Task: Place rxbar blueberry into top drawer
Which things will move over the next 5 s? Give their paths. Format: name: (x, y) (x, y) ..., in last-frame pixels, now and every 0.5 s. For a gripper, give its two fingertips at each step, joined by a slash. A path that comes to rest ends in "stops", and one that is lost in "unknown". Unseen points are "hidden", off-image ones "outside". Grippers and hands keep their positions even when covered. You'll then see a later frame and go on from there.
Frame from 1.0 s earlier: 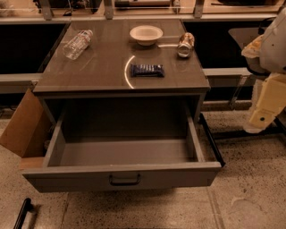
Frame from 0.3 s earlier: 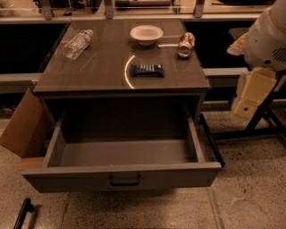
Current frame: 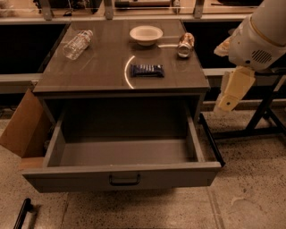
robot gripper: (219, 112)/(215, 52) (208, 108)/(208, 49) (190, 102)/(191, 48) (169, 95)/(170, 49) (148, 88)/(148, 49) (144, 89)/(145, 54) (143, 90)/(145, 58) (142, 89)/(145, 61) (141, 85)/(146, 63) (143, 79)/(143, 68) (144, 77)/(144, 65)

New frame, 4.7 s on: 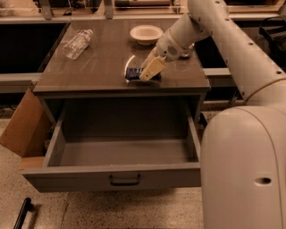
dark blue snack bar: (143, 75) (145, 71) (142, 81) (138, 92) (139, 96) (139, 109) (140, 122) (138, 132) (130, 134) (121, 136) (115, 134)
robot gripper: (143, 79)/(143, 68) (144, 76)/(144, 63) (141, 86)/(141, 72) (137, 98)/(138, 83) (137, 102)/(138, 87) (138, 114)/(139, 101) (138, 127)/(140, 115) (137, 137)/(139, 126) (129, 139)/(130, 128) (120, 140)/(121, 130) (114, 138)/(115, 128)

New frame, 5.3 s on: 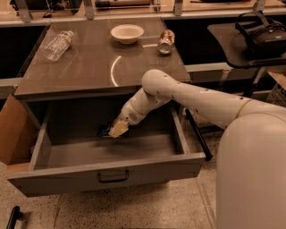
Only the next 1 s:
dark blue snack bar: (113, 131) (118, 139) (118, 139)
robot gripper: (112, 136)/(113, 126) (112, 139)/(120, 115) (118, 141)/(129, 107)

